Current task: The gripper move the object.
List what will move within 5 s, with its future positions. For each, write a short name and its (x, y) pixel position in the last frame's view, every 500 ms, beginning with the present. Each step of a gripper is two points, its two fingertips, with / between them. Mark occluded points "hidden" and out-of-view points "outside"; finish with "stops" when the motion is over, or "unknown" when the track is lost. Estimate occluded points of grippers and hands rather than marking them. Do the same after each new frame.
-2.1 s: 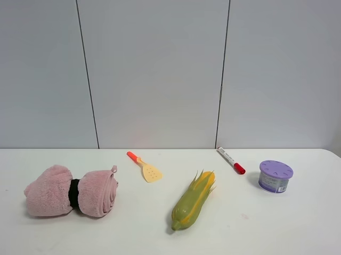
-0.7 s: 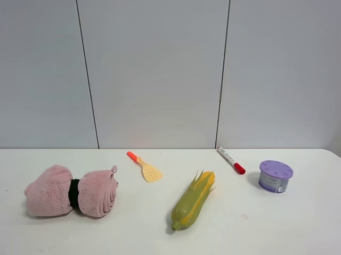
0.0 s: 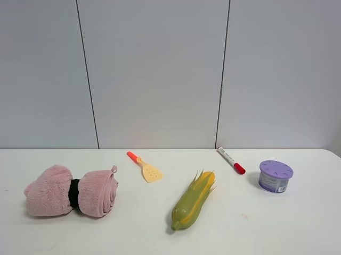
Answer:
black two-finger gripper: outside outside outside outside outside outside (94, 74)/(134, 75) (156, 138)/(198, 146) (176, 165)/(215, 176) (183, 177)/(220, 192) (178, 181)/(212, 197)

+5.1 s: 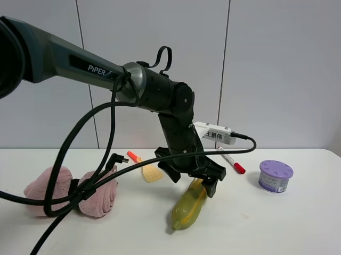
toy corn cob with green husk: (193, 201) (191, 200) (183, 184) (163, 138) (130, 123) (97, 109) (90, 123) (93, 149) (94, 157) stops
black two-finger gripper: (176, 182)/(210, 198) (177, 189)/(206, 203) (178, 180)/(196, 191) (160, 134)/(174, 145) (123, 122)/(128, 131) (85, 111)/(81, 117) (78, 126)/(72, 132) (83, 152)/(78, 158) (88, 137)/(77, 138) (92, 111)/(73, 106) outside

